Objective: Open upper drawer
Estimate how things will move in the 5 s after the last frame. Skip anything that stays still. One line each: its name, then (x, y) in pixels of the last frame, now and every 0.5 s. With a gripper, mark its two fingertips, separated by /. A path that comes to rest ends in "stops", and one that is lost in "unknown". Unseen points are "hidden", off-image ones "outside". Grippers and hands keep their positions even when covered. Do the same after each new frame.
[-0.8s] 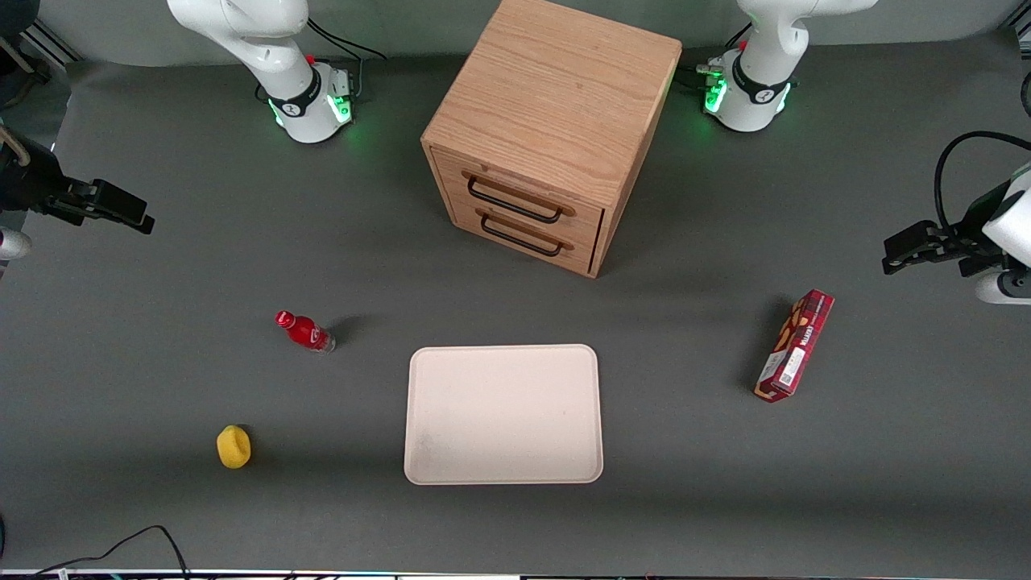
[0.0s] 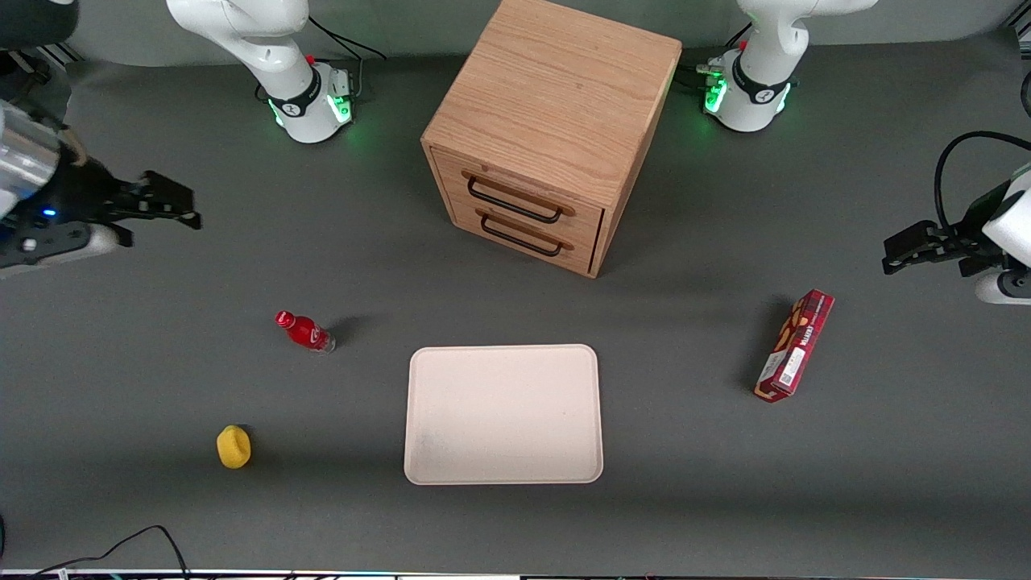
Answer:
upper wooden drawer with black handle: (541, 142) (541, 142) (541, 142) (541, 142) (541, 142) (541, 142) (533, 158) (518, 189) (505, 216) (493, 239) (487, 251)
gripper: (143, 241)/(204, 223) (336, 241)/(383, 200) (451, 242)/(485, 195) (472, 243)/(501, 198) (487, 238)/(512, 193) (491, 251)/(515, 207) (477, 274)/(501, 230) (447, 306)/(474, 263) (425, 337)/(457, 295) (406, 361)/(442, 320) (395, 371)/(431, 330)

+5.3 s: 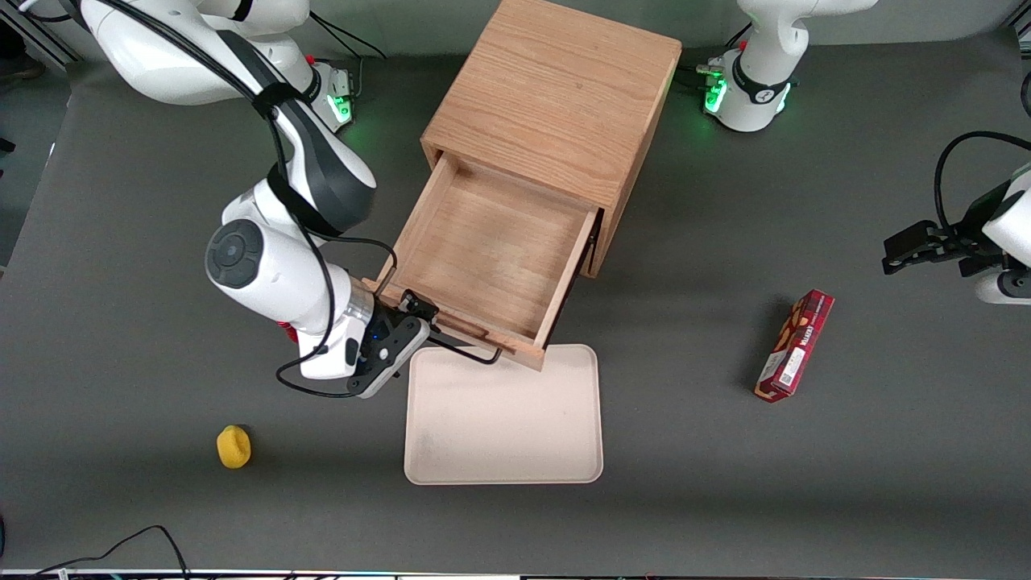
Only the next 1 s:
gripper: (398, 372)/(436, 331) (346, 351)/(392, 315) (149, 262)/(207, 260)

